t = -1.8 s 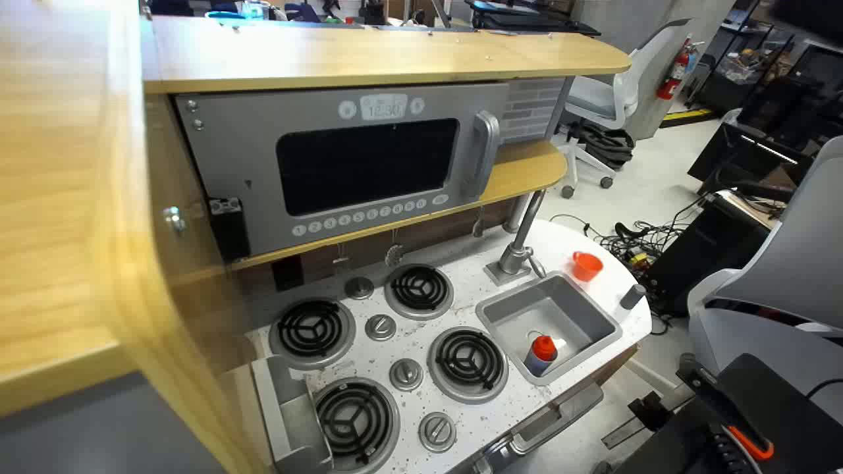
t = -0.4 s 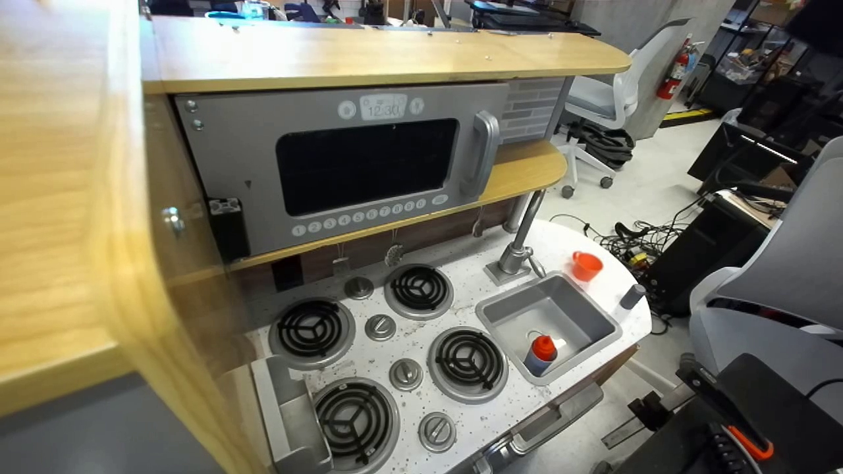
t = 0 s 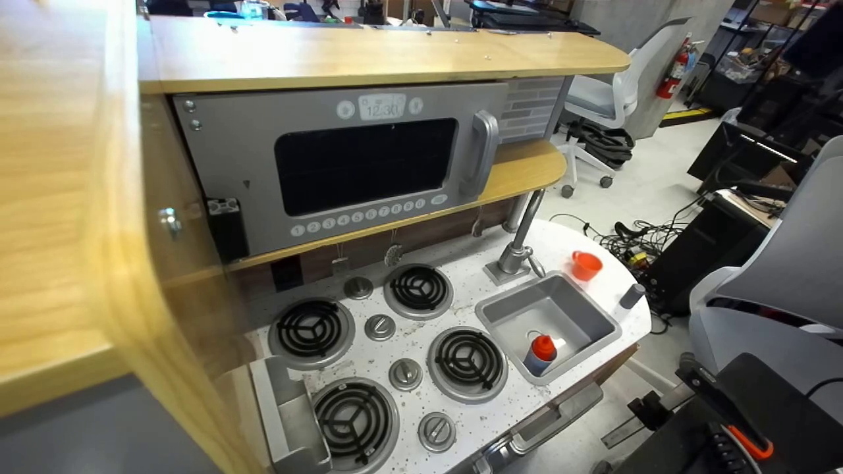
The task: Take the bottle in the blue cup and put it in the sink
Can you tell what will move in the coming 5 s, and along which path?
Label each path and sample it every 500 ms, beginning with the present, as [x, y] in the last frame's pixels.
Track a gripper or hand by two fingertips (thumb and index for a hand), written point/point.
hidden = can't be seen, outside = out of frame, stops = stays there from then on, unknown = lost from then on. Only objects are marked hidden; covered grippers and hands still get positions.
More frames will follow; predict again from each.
gripper: outside/[809, 66] [813, 115]/[761, 107] [750, 158]/[703, 162] [698, 230]/[655, 245] [672, 270]/[632, 290] [654, 305]/[615, 327] [645, 329]/[604, 346] [627, 329]/[586, 345] [599, 328]/[559, 347] [588, 324]/[548, 344] [584, 327]/[546, 348]

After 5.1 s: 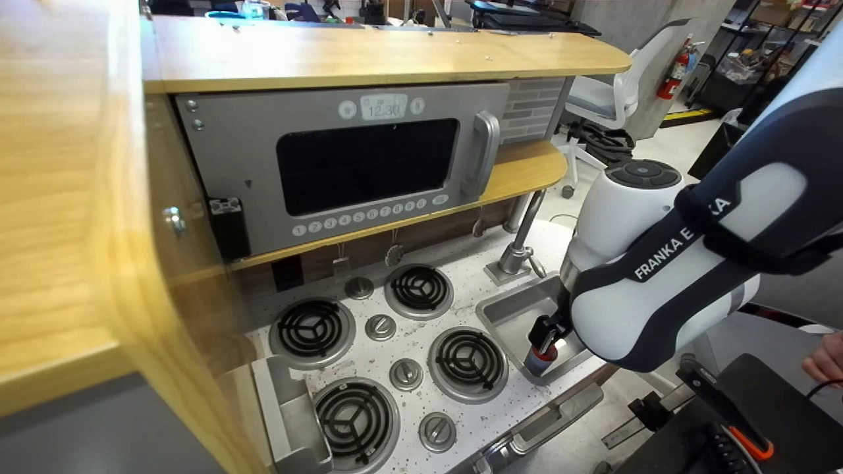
red bottle: [540, 354] [540, 354] [540, 355] [541, 355] [541, 355] [549, 345] [577, 304] [591, 300] [604, 296] [604, 301] [595, 311]
human hand: [836, 334]/[835, 370] [836, 339]/[836, 373] [838, 341]/[837, 372] [841, 341]/[839, 368] outside outside outside outside [836, 291]/[839, 319] [831, 295]/[831, 325] [822, 301]/[819, 334]
gripper: [583, 328]/[545, 350] [582, 335]/[545, 357] [581, 336]/[544, 359] [576, 333]/[539, 356] [559, 339]/[539, 353] [566, 333]/[550, 342] [597, 288]/[581, 297] [631, 270]/[614, 277] [639, 277]/[621, 283] [620, 287]/[604, 293] [612, 301]/[597, 307]

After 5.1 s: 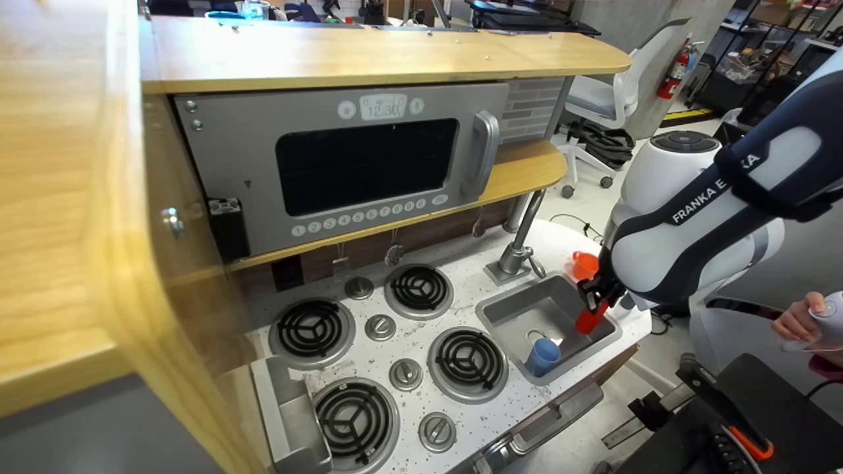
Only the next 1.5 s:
red bottle: [593, 313] [579, 320] [572, 324] [572, 324]
gripper: [608, 304]/[593, 310] [595, 308]/[580, 315] [591, 307]/[571, 315] [601, 281]/[565, 295]

